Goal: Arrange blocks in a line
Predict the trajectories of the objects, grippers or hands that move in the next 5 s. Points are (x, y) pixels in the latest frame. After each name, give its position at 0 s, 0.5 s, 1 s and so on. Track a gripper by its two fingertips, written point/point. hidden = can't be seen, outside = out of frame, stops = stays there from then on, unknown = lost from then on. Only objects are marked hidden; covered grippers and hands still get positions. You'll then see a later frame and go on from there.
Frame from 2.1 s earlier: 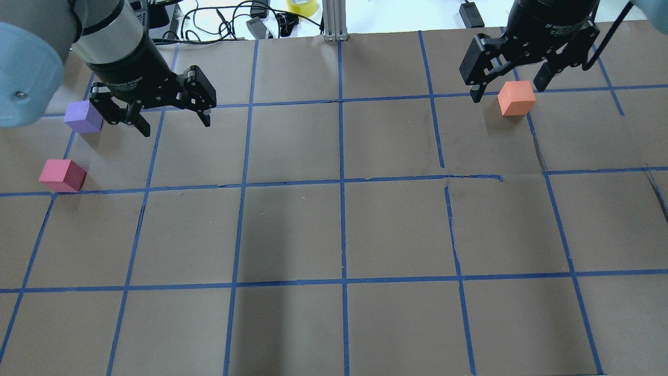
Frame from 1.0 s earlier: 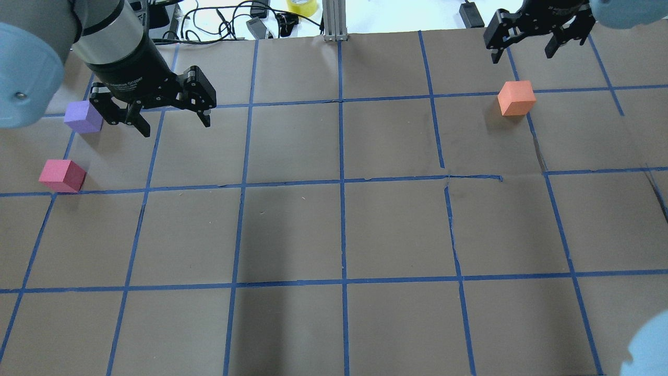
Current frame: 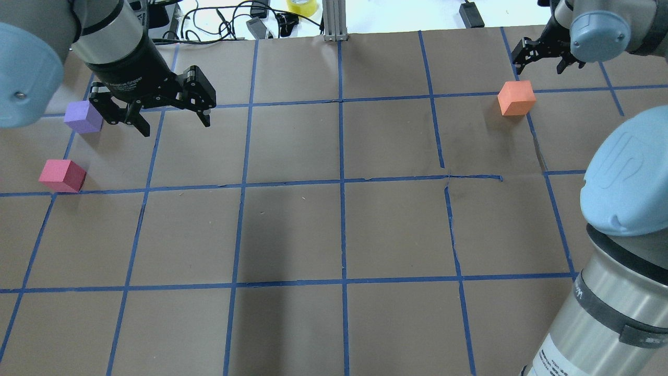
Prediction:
orange block: (516, 98) (516, 98) (516, 98) (507, 92) (455, 89) (406, 95) (373, 107) (339, 119) (330, 121) stops
robot's right gripper: (521, 70)/(559, 69) (508, 82)/(544, 82) (502, 94)/(536, 94) (500, 92)/(521, 91) (450, 82)/(472, 78) (380, 96)/(402, 94) (341, 113)/(362, 112) (325, 119)/(345, 118) (321, 120)/(341, 119) stops

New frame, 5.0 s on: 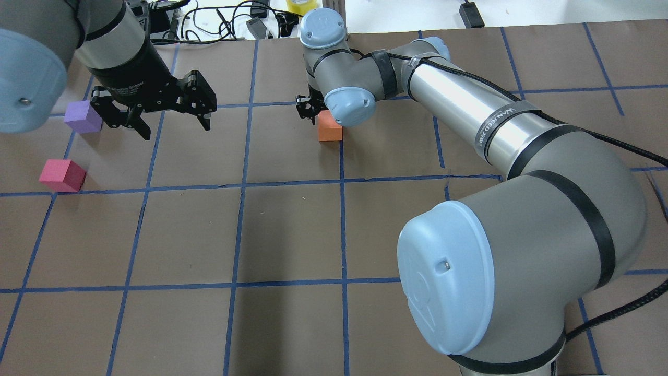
orange block: (329, 124) (329, 124) (329, 124) (329, 124) (329, 124) (329, 124) (329, 124) (329, 124) (328, 124) (311, 117) (286, 106)
robot's left gripper: (152, 136)/(207, 126) (154, 136)/(208, 127) (158, 139)/(210, 131) (173, 131)/(220, 124) (227, 112)/(268, 107) (278, 106)/(315, 103) (304, 113)/(338, 112) (308, 123)/(341, 122) (312, 125)/(342, 126) (316, 127)/(339, 127) (305, 112)/(325, 113)
robot's right gripper: (319, 121)/(342, 120) (322, 100)/(358, 99) (400, 69)/(443, 65) (456, 84)/(510, 79) (466, 85)/(524, 80) (466, 92)/(525, 86) (470, 96)/(530, 90) (471, 102)/(530, 96) (469, 108)/(528, 102) stops

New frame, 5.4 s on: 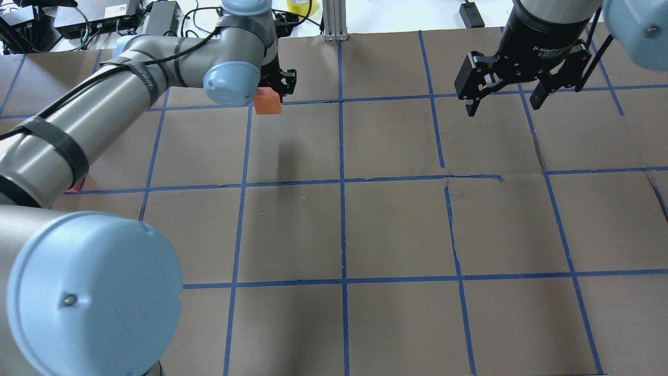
orange block: (267, 98) (182, 95) (96, 102) (66, 117) (60, 130) (66, 135) (73, 141) stops
robot's left gripper: (256, 100)/(277, 99) (176, 99)/(198, 97) (90, 101)/(113, 100) (59, 122)/(81, 121) (55, 131)/(75, 131) (60, 138)/(79, 137) (70, 147)/(88, 146) stops

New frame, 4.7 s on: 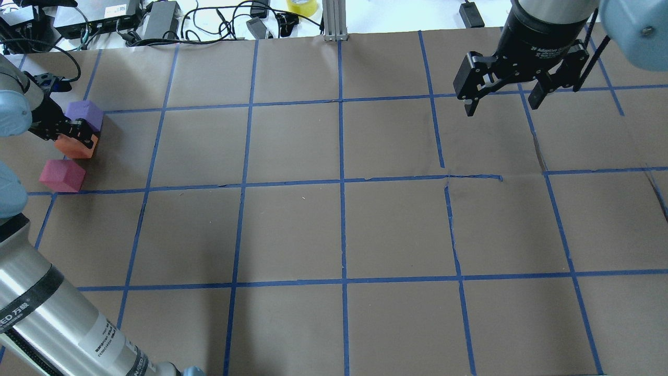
robot's left gripper: (72, 146)/(90, 145) (71, 145)/(90, 145) (71, 146)/(90, 146) (70, 146)/(91, 145) (60, 141)/(92, 141) (48, 123)/(83, 123) (3, 108)/(47, 108) (9, 100)/(63, 100) (95, 116)/(150, 117) (149, 112)/(203, 112) (146, 115)/(201, 112)

